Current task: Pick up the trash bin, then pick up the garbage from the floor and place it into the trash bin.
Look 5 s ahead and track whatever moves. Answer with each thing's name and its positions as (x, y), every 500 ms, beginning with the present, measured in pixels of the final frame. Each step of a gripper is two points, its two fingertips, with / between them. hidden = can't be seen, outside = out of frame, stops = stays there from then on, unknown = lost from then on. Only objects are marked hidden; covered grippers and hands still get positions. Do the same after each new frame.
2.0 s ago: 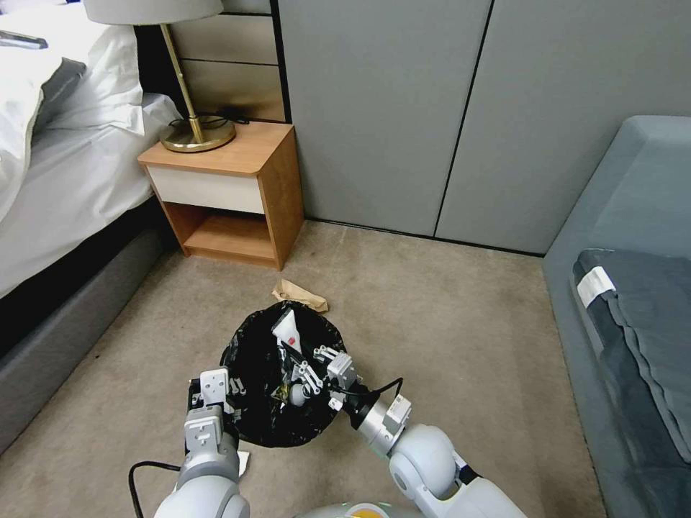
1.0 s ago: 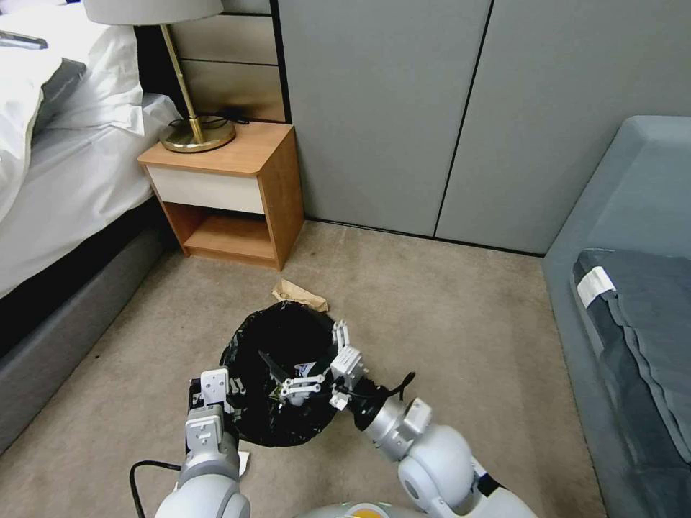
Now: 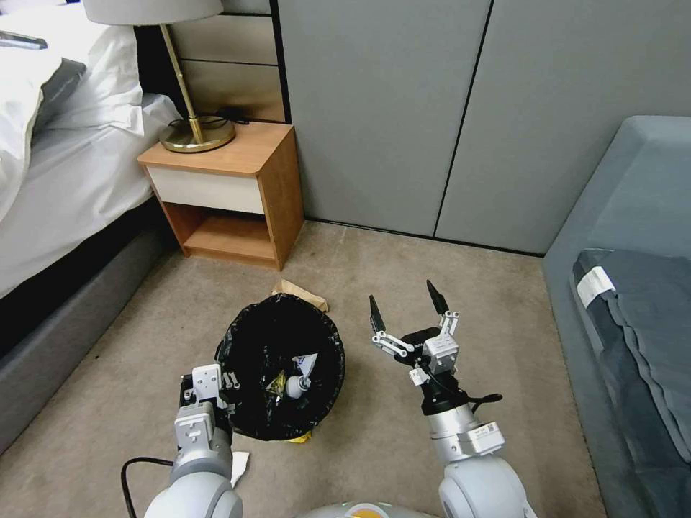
yellow wrapper: (296, 406) (304, 403) (331, 398) (378, 396) (401, 399) (401, 399) (401, 399) (401, 399) (401, 399) (403, 401) (407, 399)
white paper tissue: (225, 466) (230, 465) (248, 454) (284, 438) (310, 428) stops
crumpled brown paper bag: (300, 298) (311, 296) (345, 294) (403, 297) (433, 303) stops
robot's right gripper: (426, 283)/(371, 298) (429, 281)/(374, 295) (429, 278)/(374, 293) (427, 279)/(373, 294) (435, 278)/(382, 292) (452, 288)/(403, 293) (433, 341)/(393, 342) (421, 370)/(384, 371) (424, 380)/(389, 381) (413, 377)/(397, 378) (407, 374)/(407, 374)

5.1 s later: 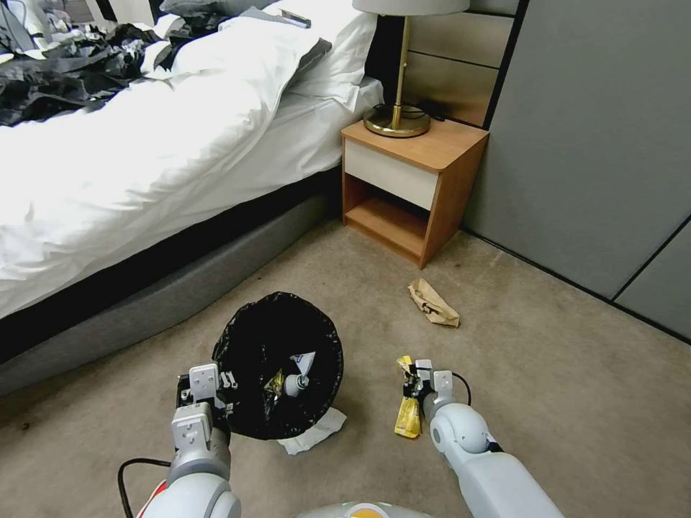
yellow wrapper: (408, 398) (390, 298) (347, 271) (290, 336) (284, 358) (286, 383) stops
robot's right gripper: (408, 373)/(407, 373) (403, 271)/(403, 271) (337, 241)/(337, 241) (282, 310)/(281, 310) (276, 333)/(274, 335) (286, 330)/(262, 359) (302, 316)/(263, 365) (380, 233)/(325, 263) (451, 258)/(393, 271) (464, 275)/(407, 286) (461, 279)/(406, 290)

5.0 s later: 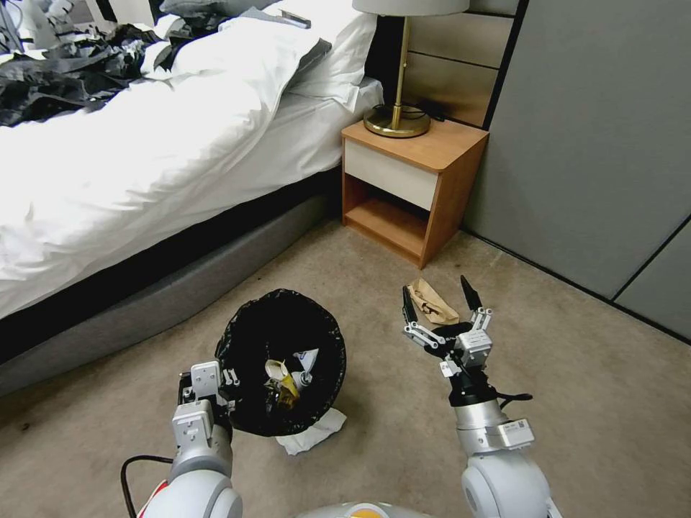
white paper tissue: (310, 428) (311, 428) (319, 426) (337, 422) (355, 419) stops
crumpled brown paper bag: (433, 303) (434, 303) (446, 308) (474, 318) (502, 329) stops
robot's right gripper: (461, 279)/(406, 290) (461, 278)/(405, 289) (460, 279)/(404, 290) (458, 279)/(403, 290) (458, 277)/(403, 289) (459, 273)/(404, 285) (431, 298)/(388, 307) (413, 362)/(378, 380) (380, 381)/(353, 409) (361, 389)/(336, 419) (368, 409)/(344, 441)

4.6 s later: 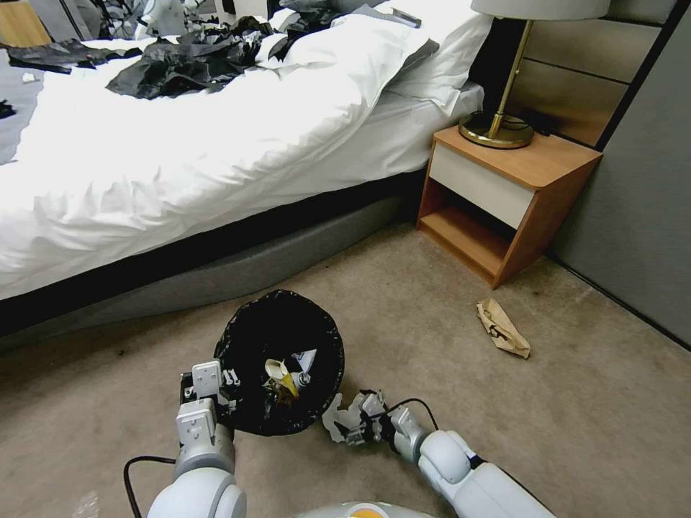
white paper tissue: (355, 419) (355, 417) (355, 414) (358, 394) (374, 327) (390, 259) (325, 256) (289, 338) (294, 358) (303, 383) (309, 400)
robot's left gripper: (220, 356)/(221, 355) (221, 354)/(221, 354) (221, 355)/(222, 355) (223, 355)/(223, 355) (221, 355)/(222, 355) (223, 357)/(224, 357) (229, 357)/(229, 357) (233, 355)/(234, 355) stops
robot's right gripper: (360, 395)/(336, 426) (368, 412)/(347, 440) (362, 415)/(354, 426) (363, 413)/(363, 413) (389, 366)/(389, 366) (398, 282)/(398, 282) (338, 274)/(338, 274) (305, 346)/(304, 347) (309, 360)/(303, 369) (321, 344)/(297, 381) (332, 330)/(298, 380)

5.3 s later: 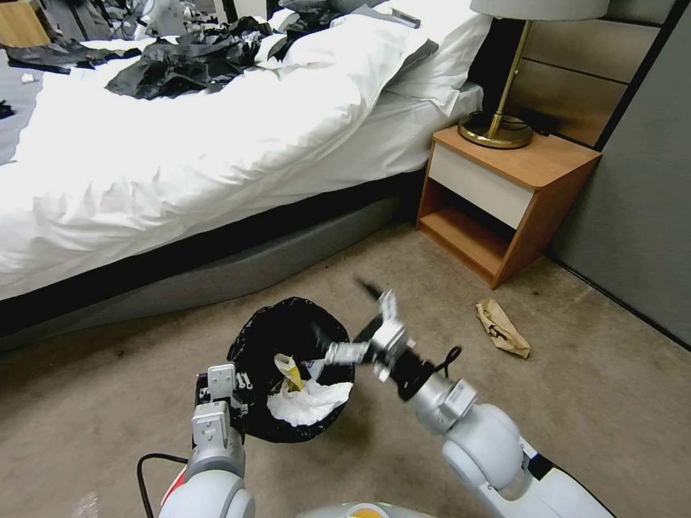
small white carton: (314, 368) (317, 361) (320, 356) stops
yellow wrapper: (288, 372) (291, 367) (292, 362) stops
white paper tissue: (309, 403) (311, 396) (313, 392) stops
crumpled brown paper bag: (502, 329) (502, 329) (502, 329) (498, 327) (466, 316) (431, 304) (414, 300) (406, 298) (407, 313) (409, 336) (410, 345)
robot's right gripper: (357, 274)/(311, 314) (456, 267)/(399, 281) (479, 298)/(424, 306) (480, 298)/(425, 307) (478, 298)/(423, 306) (475, 297)/(420, 306) (476, 295)/(421, 304) (471, 296)/(417, 307) (470, 296)/(415, 308) (471, 298)/(416, 309) (464, 299)/(410, 312)

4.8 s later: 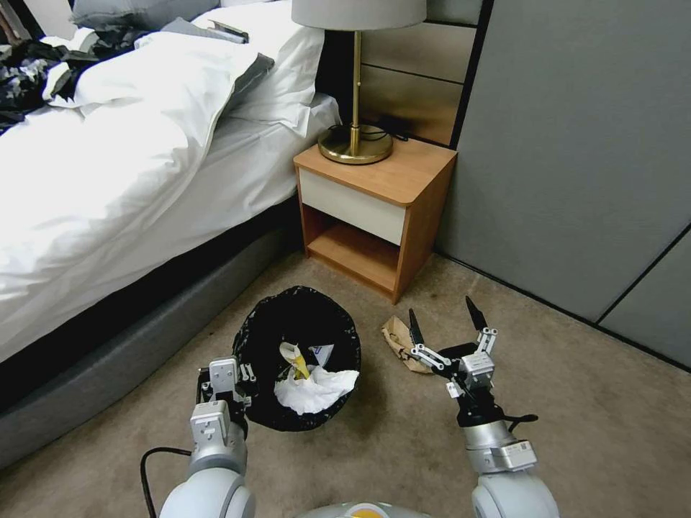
crumpled brown paper bag: (410, 345) (410, 345) (410, 345) (410, 345) (410, 345) (410, 345) (410, 345) (410, 344) (412, 342) (400, 331) (362, 306)
robot's right gripper: (467, 300)/(413, 312) (461, 294)/(408, 309) (446, 267)/(399, 281) (429, 291)/(390, 303) (434, 316)/(401, 329) (432, 326)/(400, 337) (433, 337)/(403, 349) (427, 340)/(406, 348) (418, 345)/(414, 347) (420, 340)/(420, 340) (400, 283)/(400, 283)

